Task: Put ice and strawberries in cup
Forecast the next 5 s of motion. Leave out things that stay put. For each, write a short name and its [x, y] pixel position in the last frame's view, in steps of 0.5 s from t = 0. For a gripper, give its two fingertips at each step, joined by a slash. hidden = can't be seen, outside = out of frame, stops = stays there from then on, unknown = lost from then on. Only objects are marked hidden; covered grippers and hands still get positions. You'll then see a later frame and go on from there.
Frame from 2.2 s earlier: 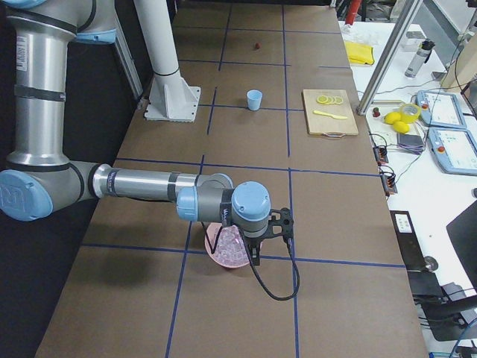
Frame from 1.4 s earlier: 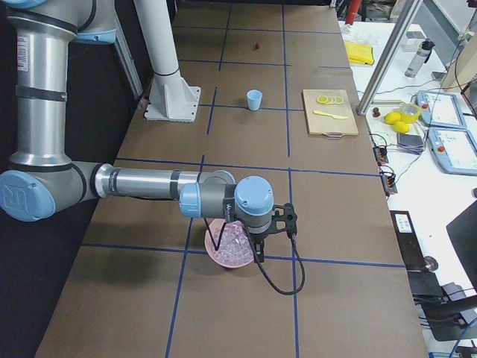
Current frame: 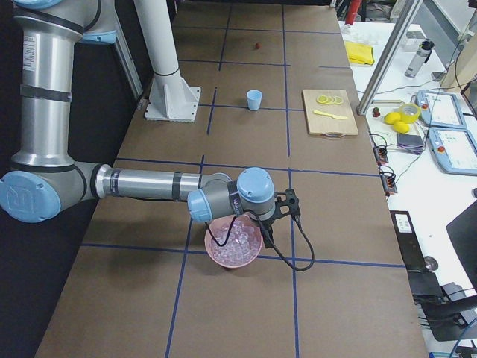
clear ice cube: [250, 245] [250, 245] [250, 245] [250, 245] [250, 245] [250, 245] [250, 245] [250, 245] [251, 243] [256, 226] [265, 185]
robot's right gripper: [263, 215]/[269, 241] [257, 214]/[264, 237] [249, 221]/[256, 241] [245, 224]/[254, 242] [242, 228]/[251, 245] [241, 230]/[250, 244] [241, 231]/[248, 244] [241, 233]/[247, 244] [242, 237]/[245, 242] [249, 225]/[251, 230] [258, 189]/[261, 194]

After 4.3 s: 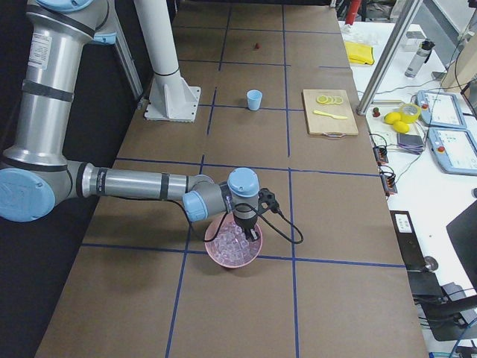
clear ice cube: [253, 241] [262, 200] [271, 158] [280, 117] [275, 104] [269, 94] [263, 85] [260, 88] [257, 91] hidden hidden
robot's right gripper: [246, 231]/[249, 236] [253, 205]/[255, 210] [274, 156]/[277, 161] [278, 111]/[279, 116] [266, 93]/[267, 97] [262, 84]/[263, 87] [262, 82]/[262, 85] [258, 85]/[258, 88] [256, 89]/[256, 91] stops

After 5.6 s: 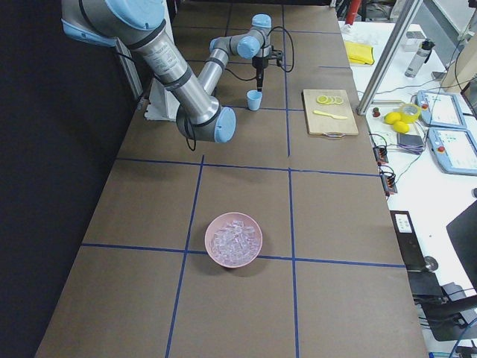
robot's right gripper: [259, 84]/[259, 91] [263, 86]/[263, 99] [262, 101]/[265, 114] [255, 127]/[262, 143] [247, 159]/[257, 176] [239, 183]/[251, 202] [236, 204]/[247, 224] [236, 211]/[244, 228] [232, 217]/[240, 231] [231, 219]/[237, 232] [229, 222]/[236, 234]

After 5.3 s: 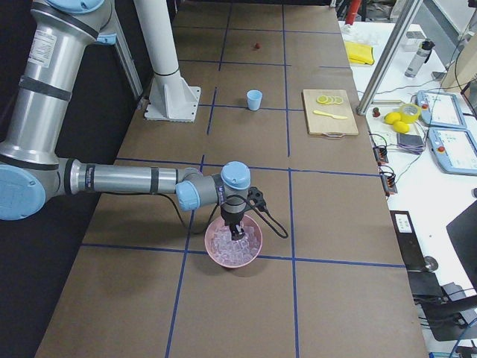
clear ice cube: [231, 244] [231, 244] [231, 244] [231, 244] [231, 244] [231, 244] [231, 244] [231, 244] [231, 242] [233, 234] [235, 226]
robot's right gripper: [228, 225]/[234, 238] [227, 225]/[233, 238] [225, 226]/[232, 238] [224, 226]/[231, 239] [222, 228]/[228, 241] [220, 230]/[226, 243] [221, 229]/[227, 241] [221, 229]/[227, 242] [221, 231]/[227, 242] [224, 233]/[227, 237] [228, 220]/[231, 225]

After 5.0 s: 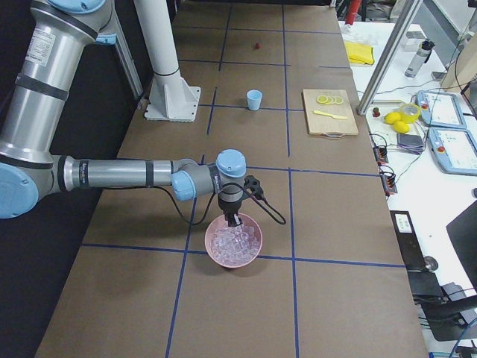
clear ice cube: [236, 226] [247, 195] [258, 165] [262, 140] [259, 122] [255, 104] [253, 94] [253, 94] [252, 93] [252, 93] hidden
robot's right gripper: [228, 219]/[231, 224] [239, 190]/[242, 195] [256, 159]/[259, 163] [258, 128]/[259, 132] [256, 105]/[256, 108] [254, 94]/[255, 97] [253, 88]/[253, 91] stops

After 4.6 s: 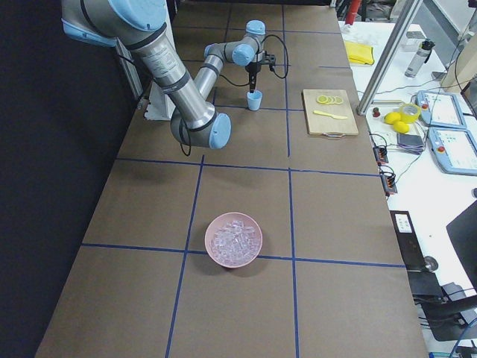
robot's right gripper: [251, 88]/[251, 92] [251, 85]/[252, 93] [254, 80]/[254, 89] [260, 83]/[261, 96] [262, 104]/[265, 118] [260, 136]/[265, 153] [247, 171]/[255, 190] [238, 203]/[247, 225] [232, 229]/[240, 251] [233, 231]/[239, 251] [233, 235]/[238, 251]

